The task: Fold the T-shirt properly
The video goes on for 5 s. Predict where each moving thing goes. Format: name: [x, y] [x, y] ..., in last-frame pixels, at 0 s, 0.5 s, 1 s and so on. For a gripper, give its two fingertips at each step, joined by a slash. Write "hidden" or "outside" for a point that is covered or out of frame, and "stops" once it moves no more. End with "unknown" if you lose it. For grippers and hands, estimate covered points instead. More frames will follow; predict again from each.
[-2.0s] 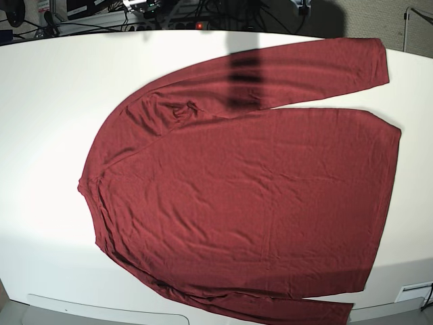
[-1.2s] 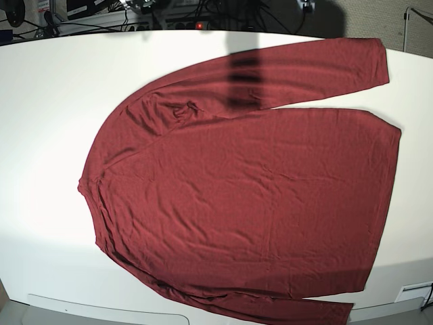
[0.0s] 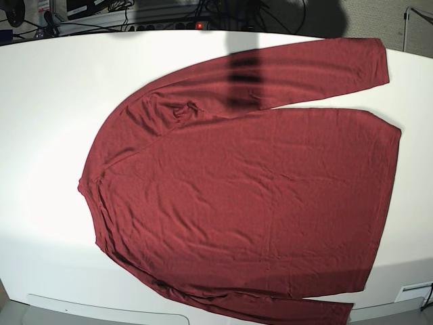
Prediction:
left gripper: outside outside [101, 15]/[85, 30] [108, 47]/[97, 59] [128, 62]/[112, 81] [144, 58]/[129, 77] [143, 63]/[128, 82] [143, 68]/[128, 87] [144, 71]/[128, 91] stops
right gripper: outside outside [370, 32]/[379, 41] [378, 69]/[388, 78] [377, 88]/[386, 99] [383, 105]/[390, 115] [378, 112]/[384, 122] [373, 115]/[378, 124] [371, 114]/[378, 124] [376, 123]/[383, 132] [375, 126]/[381, 134]

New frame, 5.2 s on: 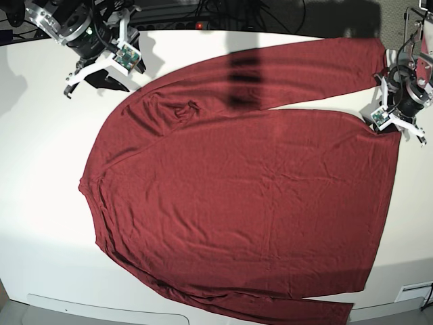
dark red long-sleeved shirt: [245, 185] [245, 185] [245, 185] [245, 186] [244, 184] [242, 168] [242, 162] [243, 170] [242, 181] [242, 184] [242, 185]
left gripper: [145, 72]/[129, 91] [126, 69]/[116, 89] [150, 79]/[137, 100] [160, 98]/[142, 118] [154, 96]/[145, 104] [137, 74]/[131, 81] [125, 68]/[119, 74] [124, 91]/[118, 97] [123, 126]/[117, 134] [125, 139]/[120, 146] [127, 136]/[124, 151]
right gripper: [372, 126]/[378, 133] [369, 126]/[372, 131] [369, 126]/[372, 131] [369, 126]/[372, 131] [369, 119]/[372, 124] [373, 82]/[377, 86] [386, 72]/[390, 76] [394, 94]/[399, 98] [396, 123]/[401, 128] [393, 132]/[398, 137] [394, 137]/[400, 143]

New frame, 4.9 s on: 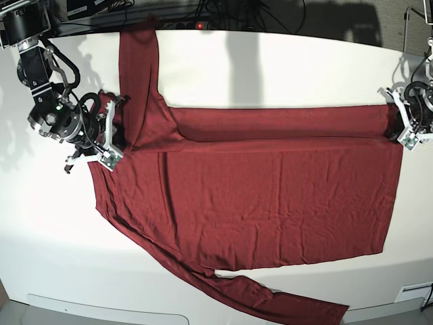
left gripper: [128, 145]/[123, 151] [125, 114]/[125, 150] [130, 118]/[118, 138] [133, 68]/[119, 88] [136, 34]/[123, 53] [157, 30]/[142, 49] [187, 38]/[171, 55] [233, 58]/[218, 75] [252, 80]/[236, 98] [268, 49]/[257, 72] [222, 16]/[214, 35]
right gripper: [390, 135]/[394, 140] [405, 139]/[416, 147] [390, 118]/[401, 124] [369, 98]/[381, 103] [402, 96]/[414, 100] [405, 94]/[418, 97] [402, 93]/[415, 95] stops

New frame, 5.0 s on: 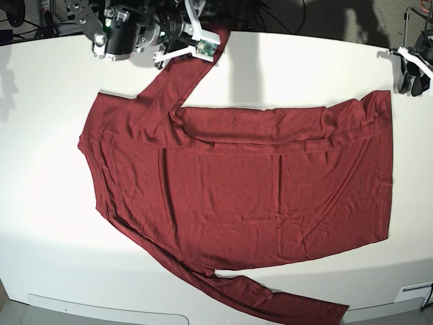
left gripper: [222, 16]/[214, 35] [206, 30]/[196, 47] [213, 52]/[208, 60] [245, 89]/[242, 94] [261, 103]/[258, 110] [262, 95]/[259, 106] [264, 88]/[260, 102] [272, 74]/[264, 90] [282, 60]/[270, 74] [297, 87]/[288, 96] [299, 118]/[288, 126]
right gripper: [402, 93]/[415, 95] [402, 93]/[415, 95] [402, 93]/[415, 95] [401, 92]/[414, 94] [395, 87]/[408, 90] [385, 82]/[397, 85] [375, 76]/[386, 79] stops

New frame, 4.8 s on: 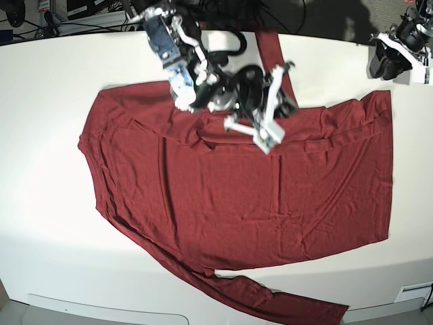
left gripper: [296, 109]/[287, 116] [304, 130]/[289, 139] [312, 152]/[290, 162] [260, 165]/[238, 176] [209, 179]/[186, 189] [158, 192]/[135, 202] [158, 191]/[135, 201] [158, 190]/[135, 200] [158, 190]/[135, 200] [160, 185]/[137, 196] [158, 153]/[136, 168]
right gripper: [373, 77]/[384, 79] [373, 77]/[384, 79] [372, 77]/[383, 79] [340, 70]/[351, 75] [307, 63]/[319, 70] [275, 56]/[288, 66] [276, 55]/[288, 67] [272, 53]/[283, 65] [260, 51]/[272, 64] [260, 58]/[268, 65] [279, 86]/[284, 89]

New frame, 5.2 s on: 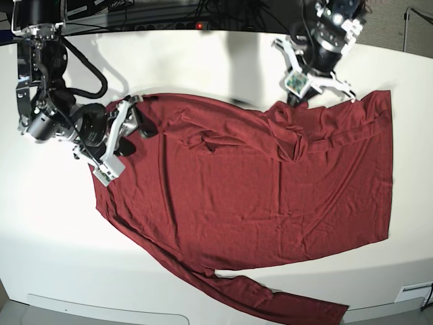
dark red long-sleeved shirt: [242, 186] [242, 186] [242, 186] [242, 186] [242, 186] [242, 186] [245, 186] [250, 187] [250, 171] [251, 152] [251, 148]
left gripper: [155, 134]/[133, 151] [126, 111]/[105, 132] [112, 105]/[92, 125] [116, 103]/[97, 121] [127, 110]/[114, 123] [140, 121]/[134, 127] [133, 124]/[127, 129] [117, 131]/[111, 136] [87, 110]/[80, 115] [66, 88]/[56, 92] [62, 81]/[52, 85]
right gripper: [291, 103]/[296, 106] [349, 150]/[354, 150] [388, 143]/[393, 143] [383, 129]/[396, 131] [379, 124]/[392, 125] [376, 122]/[383, 123] [379, 116]/[385, 117] [392, 116]/[398, 118] [395, 99]/[401, 101] [390, 74]/[396, 77] [388, 72]/[394, 74]

